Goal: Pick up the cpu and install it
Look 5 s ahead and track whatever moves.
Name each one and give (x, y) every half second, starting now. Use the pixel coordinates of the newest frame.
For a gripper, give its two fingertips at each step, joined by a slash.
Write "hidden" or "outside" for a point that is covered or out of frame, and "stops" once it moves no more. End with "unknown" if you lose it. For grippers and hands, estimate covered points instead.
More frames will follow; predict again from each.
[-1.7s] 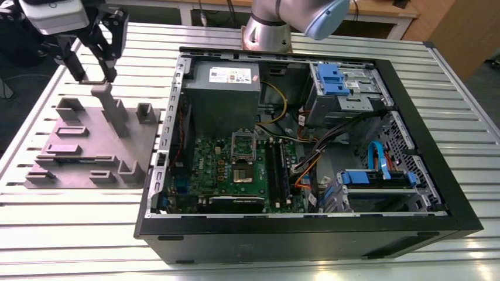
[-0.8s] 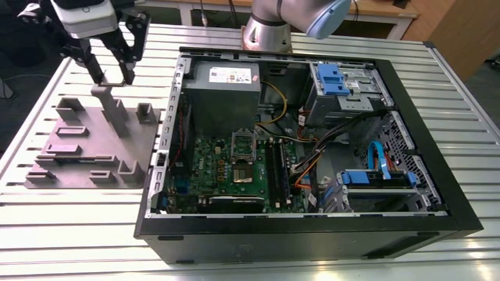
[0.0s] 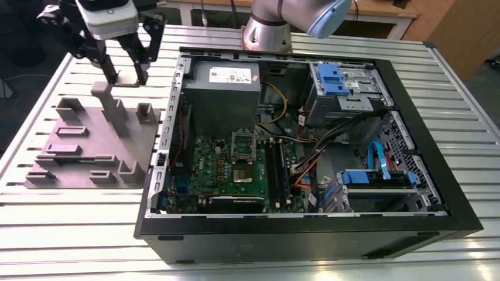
square silver CPU chip: (127, 78) (135, 78) (144, 79) (153, 79) (159, 80) (163, 82) (167, 84) (175, 85) (183, 86) (192, 87) (202, 88)
gripper: (142, 84)/(115, 84) (152, 85)/(124, 84) (160, 85)/(133, 84) (169, 85)/(142, 84) (177, 85)/(150, 85) (183, 85)/(157, 85) (183, 89)/(157, 88) (186, 92)/(159, 91) (196, 92)/(169, 91) (206, 92)/(180, 92) (216, 93)/(190, 92)

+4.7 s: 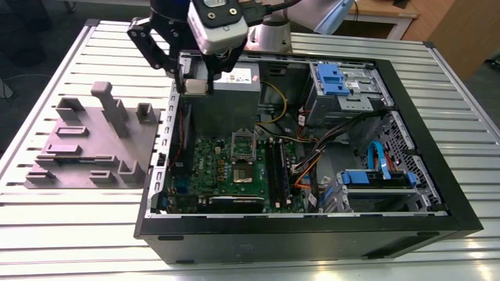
square silver CPU chip: (195, 87) (206, 88) (216, 88) (225, 88) (233, 89) (242, 89) (246, 91) (249, 92) (253, 93) (261, 93) (270, 94)
gripper: (210, 92)/(184, 92) (220, 93)/(194, 92) (230, 93)/(204, 92) (239, 93)/(213, 92) (247, 93)/(221, 92) (255, 93)/(229, 93) (260, 94)/(234, 94) (262, 96)/(236, 96) (267, 97)/(241, 96) (275, 97)/(249, 96) (282, 97)/(257, 96)

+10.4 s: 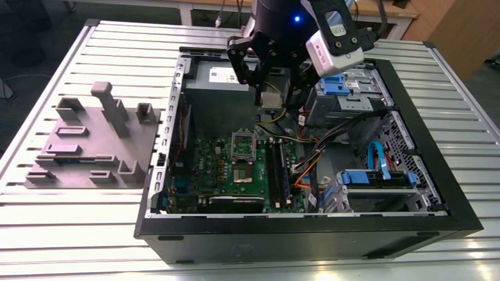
square silver CPU chip: (272, 101) (272, 102) (271, 103) (271, 104) (270, 105) (270, 106) (270, 108) (270, 109) (269, 112) (269, 114) (268, 117)
gripper: (285, 104)/(260, 103) (285, 105)/(260, 104) (285, 106)/(260, 105) (284, 107)/(260, 106) (284, 108)/(260, 107) (284, 109)/(260, 109) (283, 111)/(259, 110) (283, 113)/(259, 112) (283, 115)/(259, 114) (282, 118)/(259, 117) (282, 121)/(258, 120)

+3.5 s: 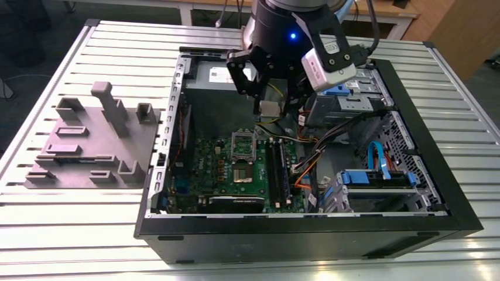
square silver CPU chip: (270, 109) (269, 112) (269, 114) (268, 117) (268, 119) (268, 122) (268, 123) (268, 124) stops
gripper: (283, 113)/(259, 112) (283, 115)/(259, 114) (282, 118)/(259, 117) (282, 121)/(258, 120) (282, 124)/(258, 123) (281, 126)/(258, 125) (281, 127)/(258, 127) stops

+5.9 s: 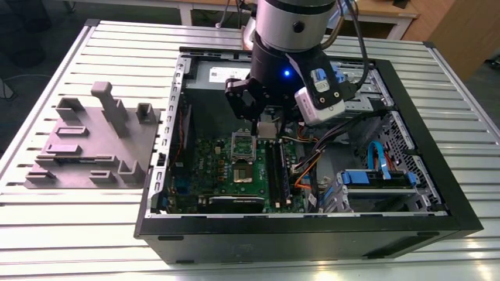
square silver CPU chip: (267, 130) (267, 132) (266, 133) (266, 134) (266, 134) (266, 134) (266, 135) (266, 136) (265, 139) (263, 142) (259, 145)
gripper: (280, 134)/(257, 133) (280, 136)/(257, 135) (279, 138)/(257, 137) (279, 138)/(257, 137) (279, 138)/(257, 138) (279, 139)/(256, 138) (279, 139)/(256, 138) (279, 140)/(256, 139) (278, 143)/(256, 143) (276, 146)/(255, 146) (271, 149)/(250, 149)

